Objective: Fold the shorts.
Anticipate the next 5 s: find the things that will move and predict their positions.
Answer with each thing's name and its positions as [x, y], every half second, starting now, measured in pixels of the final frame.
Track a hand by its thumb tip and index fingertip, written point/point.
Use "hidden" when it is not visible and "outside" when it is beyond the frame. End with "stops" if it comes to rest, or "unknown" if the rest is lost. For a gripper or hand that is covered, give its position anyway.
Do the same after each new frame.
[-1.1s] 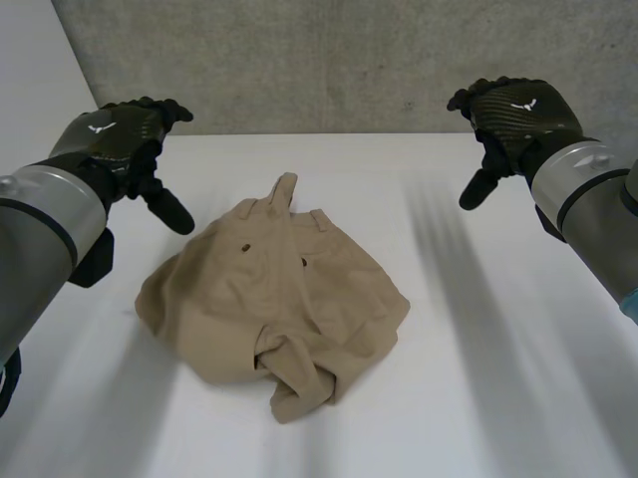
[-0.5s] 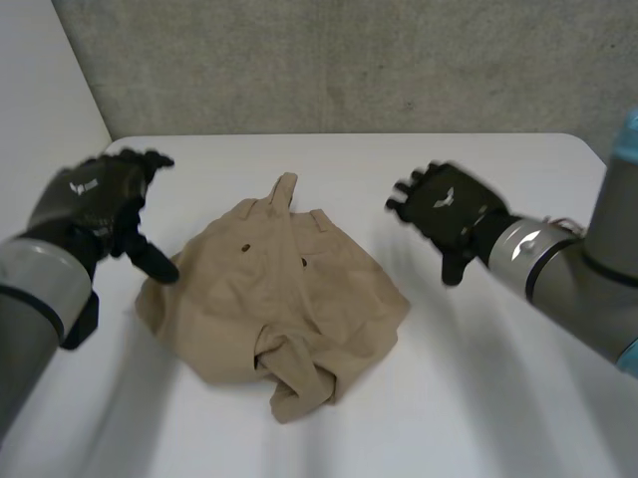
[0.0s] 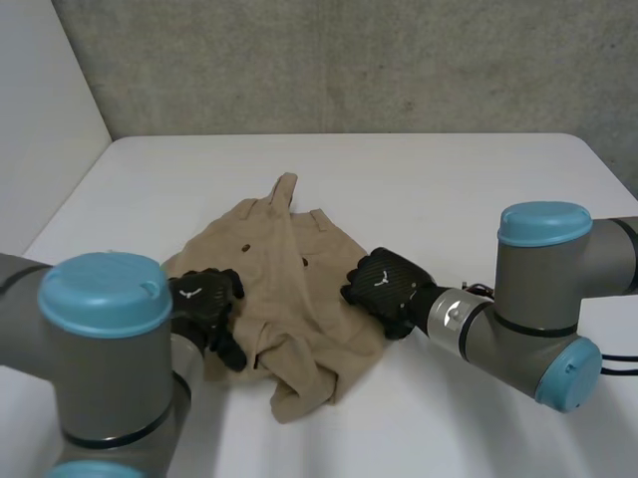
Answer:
khaki shorts: [273, 297] [269, 313] [265, 326] [264, 320] [284, 303] [322, 319] [342, 336] [352, 340] [358, 333] [371, 320] [359, 304]
left robot hand: [240, 365]/[239, 295] [216, 295]/[215, 257] [194, 243]/[192, 230] [184, 254]/[178, 240] [206, 225]/[204, 209] [245, 231]/[251, 184] [242, 245]/[258, 167] [267, 233]/[292, 157] [258, 245]/[283, 172] [270, 258]/[300, 186] [239, 210]/[250, 182]
right robot hand: [389, 334]/[345, 296] [370, 322]/[326, 261] [350, 307]/[307, 232] [335, 273]/[302, 220] [381, 237]/[356, 206] [475, 344]/[422, 303] [479, 394]/[423, 348] [456, 288]/[428, 219] [431, 252]/[414, 228] [405, 210]/[378, 177] [419, 206]/[399, 178]

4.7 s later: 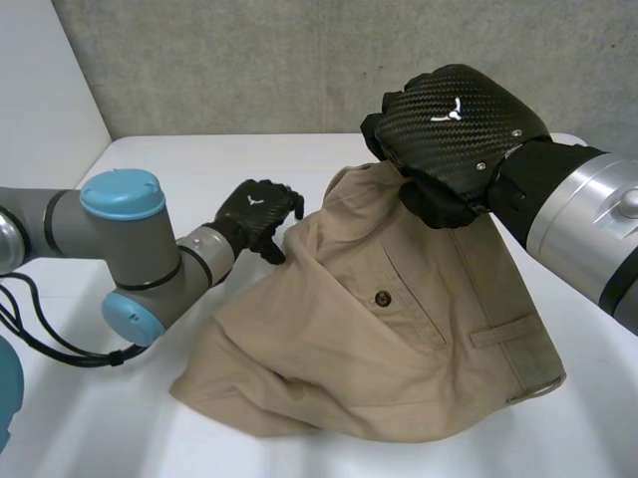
khaki shorts: [374, 313] [349, 299] [344, 288] [338, 277] [334, 269] [334, 269] [334, 269] [334, 269] [334, 264] [346, 335] [353, 307]
left robot hand: [280, 260]/[299, 215] [211, 177]/[217, 159] [205, 237]/[215, 213] [199, 297]/[213, 266] [196, 346]/[213, 309] [202, 351]/[219, 312] [206, 358]/[224, 316] [206, 373]/[229, 324] [195, 342]/[210, 314] [165, 414]/[182, 389] [214, 272]/[227, 249]
right robot hand: [408, 196]/[385, 165] [427, 212]/[408, 186] [439, 253]/[419, 225] [452, 295]/[431, 263] [462, 328]/[441, 295] [464, 330]/[449, 300] [466, 330]/[455, 304] [467, 321]/[459, 305] [466, 321]/[459, 305] [505, 440]/[482, 423] [511, 337]/[497, 315]

